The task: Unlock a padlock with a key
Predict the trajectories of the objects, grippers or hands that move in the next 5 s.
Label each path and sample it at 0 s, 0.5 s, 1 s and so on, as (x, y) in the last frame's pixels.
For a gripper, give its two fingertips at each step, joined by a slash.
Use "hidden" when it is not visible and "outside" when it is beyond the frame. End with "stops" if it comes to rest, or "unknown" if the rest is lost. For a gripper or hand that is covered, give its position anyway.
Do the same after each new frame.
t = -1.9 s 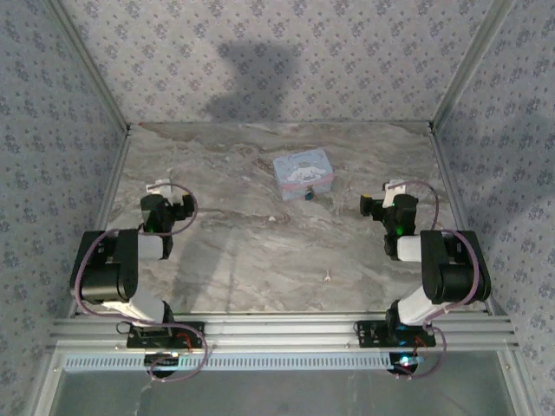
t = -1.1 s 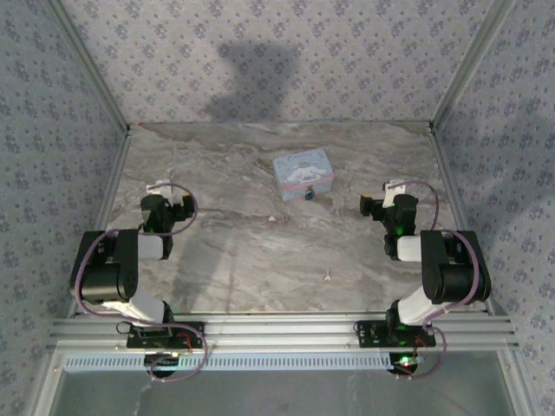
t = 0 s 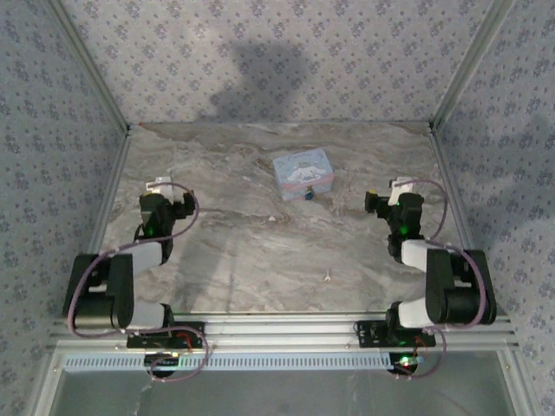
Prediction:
small silver key: (327, 276) (327, 276) (327, 276) hidden hidden hidden hidden hidden hidden (306, 203) (302, 203)
robot's left gripper: (154, 192)/(184, 188) (160, 181)/(186, 170) (199, 196)/(222, 184) (199, 194)/(222, 181) (199, 193)/(221, 181) (198, 192)/(220, 180) (196, 191)/(219, 179) (194, 190)/(217, 178) (233, 176)/(251, 176) (289, 180)/(296, 189) (299, 190)/(304, 197)
robot's right gripper: (374, 189)/(404, 190) (361, 185)/(385, 190) (326, 251)/(339, 253) (322, 274)/(331, 275) (323, 277)/(330, 278) (321, 276)/(328, 276) (322, 277)/(327, 277) (323, 274)/(323, 274) (321, 227)/(321, 227) (309, 203)/(309, 203) (304, 204)/(304, 204)

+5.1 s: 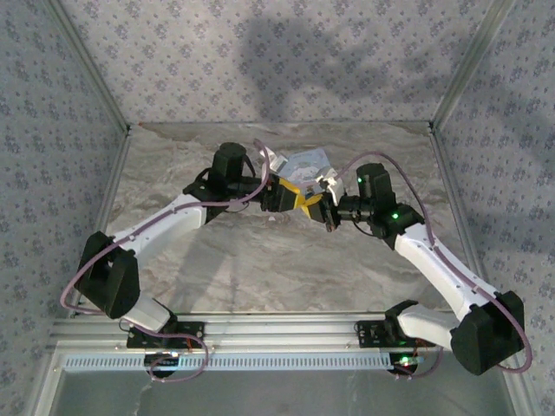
small silver key: (301, 204) (300, 202) (303, 196) (305, 191) (302, 191) (299, 193) (298, 194) (297, 197) (299, 199) hidden hidden
robot's left gripper: (301, 190)/(305, 197) (305, 193)/(306, 196) (306, 193)/(306, 193) (304, 182)/(304, 183) (303, 183)/(303, 184) (302, 184)/(302, 184) (301, 184)/(301, 184) (301, 181)/(301, 182) (300, 182)/(300, 182) (285, 172)/(297, 180) (297, 171)/(312, 173)
robot's right gripper: (302, 204)/(302, 204) (299, 204)/(299, 204) (300, 202)/(302, 199) (303, 197)/(308, 189) (297, 197)/(300, 192) (298, 195)/(298, 195) (298, 196)/(298, 195) (296, 198)/(296, 197) (298, 198)/(298, 198) (314, 204)/(314, 204) (352, 206)/(352, 206)

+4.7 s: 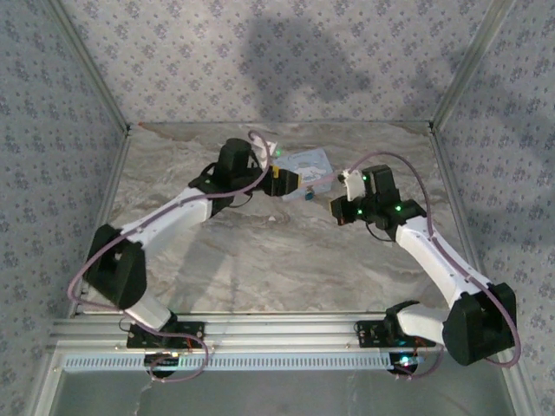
light blue tin box: (304, 174) (304, 174) (304, 174) (295, 177) (282, 182) (275, 186) stops
small blue padlock: (310, 194) (309, 195) (308, 196) (293, 197) (267, 200) (259, 204) (259, 204) hidden hidden hidden hidden
robot's left gripper: (286, 170)/(301, 175) (299, 175)/(315, 177) (294, 182)/(311, 187) (285, 182)/(303, 188) (254, 176)/(273, 178) (241, 183)/(265, 187) (236, 196)/(255, 201) (246, 199)/(261, 204) (249, 198)/(263, 203) (256, 200)/(268, 204) (261, 202)/(268, 205)
robot's right gripper: (330, 203)/(330, 203) (355, 208)/(355, 208) (357, 208)/(357, 208) (357, 208)/(357, 208) (348, 207)/(348, 207) (323, 207)/(323, 207) (291, 192)/(291, 192) (280, 189)/(280, 189) stops

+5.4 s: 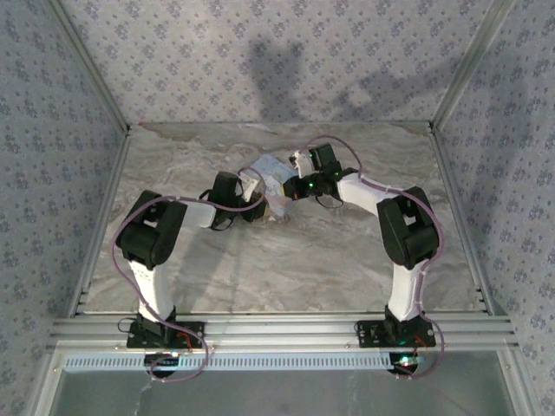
light blue tin box: (275, 185) (277, 189) (280, 192) stops
robot's left gripper: (262, 202)/(267, 204) (264, 207)/(268, 207) (274, 208)/(278, 208) (274, 210)/(279, 209) (277, 208)/(281, 207) stops
robot's right gripper: (282, 188)/(282, 188) (292, 196)/(292, 196) (286, 223)/(286, 223) (289, 227)/(289, 227) (288, 222)/(288, 222) (286, 216)/(286, 216) stops

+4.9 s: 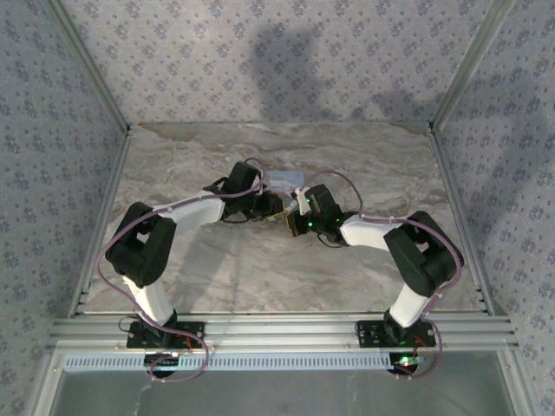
robot's right gripper: (287, 217)/(287, 217) (287, 216)/(287, 216) (286, 216)/(286, 216) (285, 215)/(285, 215) (284, 216)/(284, 216) (283, 215)/(283, 215) (283, 215)/(283, 215) (282, 212)/(282, 212) (283, 209)/(283, 209) (283, 208)/(285, 207) (293, 212)/(302, 209)

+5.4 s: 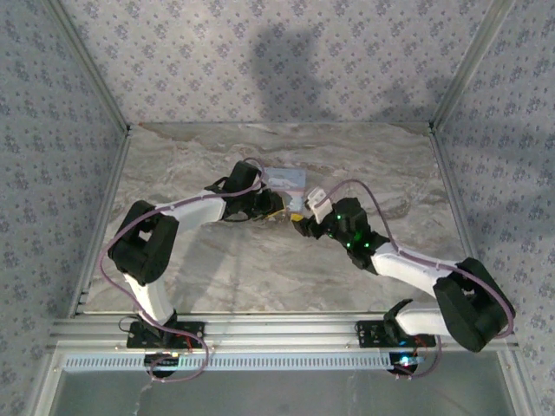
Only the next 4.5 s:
robot's right gripper: (292, 213)/(306, 198) (291, 226)/(299, 208) (288, 225)/(293, 210) (285, 222)/(289, 210) (282, 218)/(285, 210) (280, 215)/(282, 209) stops

